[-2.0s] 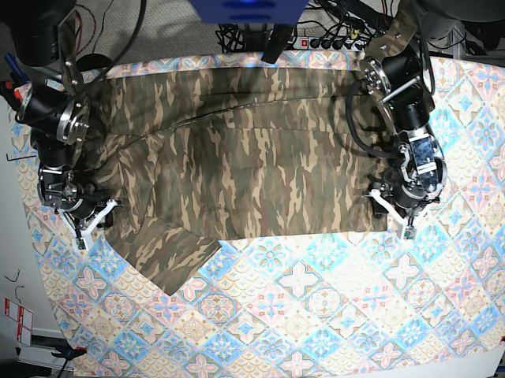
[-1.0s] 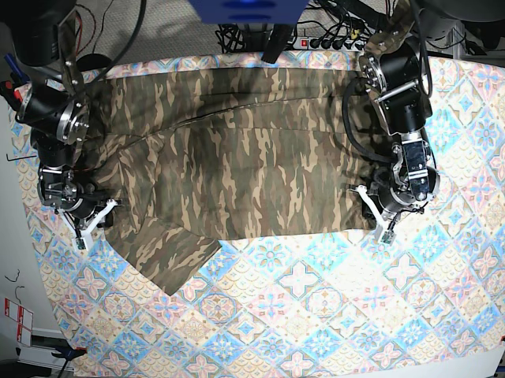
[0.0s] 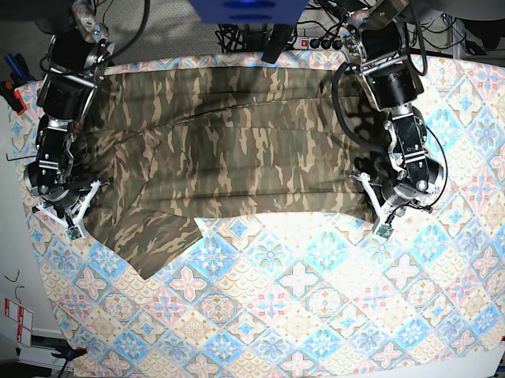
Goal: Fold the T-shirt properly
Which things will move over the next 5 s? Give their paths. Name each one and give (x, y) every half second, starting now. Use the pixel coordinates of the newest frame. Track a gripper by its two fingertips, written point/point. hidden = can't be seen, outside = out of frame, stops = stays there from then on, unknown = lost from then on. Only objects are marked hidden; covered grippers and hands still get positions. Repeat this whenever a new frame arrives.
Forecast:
camouflage T-shirt: (226, 150) (223, 141) (221, 132) (219, 120) stops
robot's left gripper: (379, 202)/(377, 201) (392, 198)/(390, 197) (395, 175)/(393, 174) (397, 154)/(396, 153) (404, 141)/(402, 141) (404, 146)/(402, 145) stops
robot's right gripper: (82, 202)/(80, 203) (72, 184)/(70, 184) (55, 167)/(53, 167) (46, 127)/(44, 128) (38, 105)/(36, 105) (63, 127)/(38, 135) (84, 147)/(60, 164) (88, 141)/(66, 159) (121, 139)/(101, 159) (123, 141)/(108, 157) (98, 162)/(96, 164)

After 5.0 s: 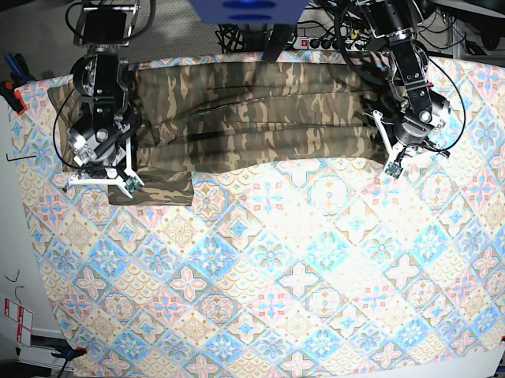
camouflage T-shirt: (218, 120) (216, 113) (220, 108) (223, 103) stops
robot's left gripper: (401, 147)/(400, 146) (404, 141)/(402, 140) (406, 124)/(404, 123) (399, 101)/(397, 100) (409, 106)/(391, 96) (414, 112)/(394, 101) (411, 142)/(388, 131) (441, 112)/(408, 102) (424, 97)/(394, 92) (394, 104)/(372, 100) (380, 117)/(378, 117)
robot's right gripper: (98, 162)/(96, 164) (82, 124)/(82, 125) (81, 91)/(80, 92) (87, 69)/(86, 70) (86, 84)/(71, 95) (53, 83)/(38, 95) (72, 109)/(57, 120) (95, 111)/(79, 121) (93, 108)/(76, 117) stops

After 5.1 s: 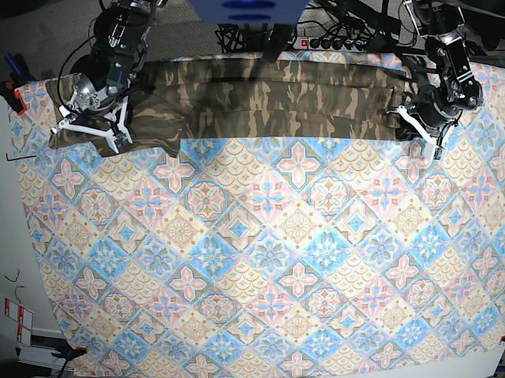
camouflage T-shirt: (226, 102) (223, 96) (223, 96) (223, 98) (223, 98) (223, 98) (223, 98) (223, 98) (223, 98) (219, 99) (209, 102)
robot's left gripper: (381, 117)/(379, 117) (385, 93)/(383, 92) (411, 134)/(409, 133) (414, 126)/(398, 119) (412, 92)/(393, 86) (402, 81)/(384, 76) (434, 87)/(415, 81) (399, 81)/(381, 76) (372, 96)/(357, 90) (363, 94)/(358, 92) (349, 121)/(346, 119)

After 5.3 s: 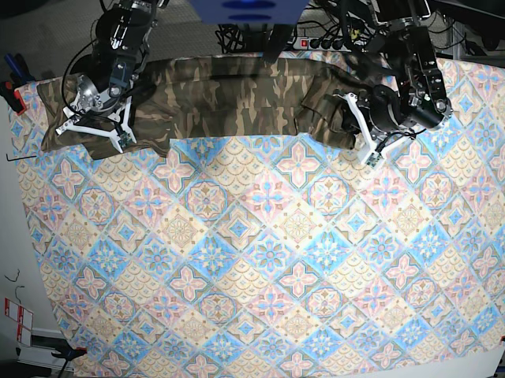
camouflage T-shirt: (204, 103) (181, 104) (170, 105) (165, 105) (163, 105) (163, 105) (164, 106) (165, 107) (164, 107) (162, 107) (155, 111)
robot's left gripper: (350, 122)/(346, 120) (290, 123)/(287, 120) (238, 128)/(236, 124) (196, 115)/(196, 110) (188, 109)/(188, 102) (154, 132)/(153, 115) (274, 148)/(273, 147) (311, 123)/(296, 109) (296, 89)/(283, 81) (286, 87)/(274, 79) (257, 93)/(250, 86)

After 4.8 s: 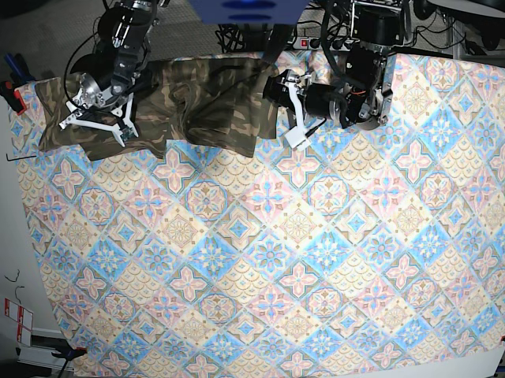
camouflage T-shirt: (161, 108) (145, 116) (174, 133) (203, 151) (227, 165) stops
robot's left gripper: (270, 93)/(259, 84) (242, 106)/(239, 104) (278, 169)/(275, 168) (332, 176)/(325, 175) (356, 178)/(342, 175) (351, 211)/(351, 211) (327, 223)/(326, 222) (323, 199)/(323, 199) (283, 179)/(283, 179) (348, 228)/(332, 222) (344, 226)/(322, 215)
robot's right gripper: (99, 100)/(83, 110) (99, 101)/(83, 111) (72, 102)/(55, 109) (73, 105)/(55, 111) (73, 103)/(55, 109) (73, 103)/(55, 110) (80, 98)/(63, 105) stops

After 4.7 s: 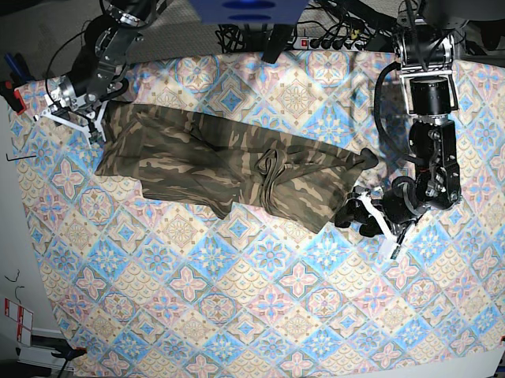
robot's left gripper: (358, 225)/(337, 216) (337, 229)/(316, 218) (321, 230)/(301, 218) (315, 225)/(296, 211) (305, 201)/(305, 201) (290, 209)/(289, 208) (264, 148)/(264, 147) (250, 171)/(240, 146) (306, 206)/(287, 188) (335, 199)/(316, 182) (333, 195)/(315, 178)
robot's right gripper: (78, 96)/(61, 103) (78, 96)/(61, 103) (79, 97)/(61, 104) (78, 96)/(61, 103) (79, 98)/(61, 104) (79, 98)/(61, 105) (78, 99)/(61, 106) (78, 98)/(60, 105) (80, 135)/(46, 145) (110, 131)/(77, 127) (117, 131)/(89, 123)

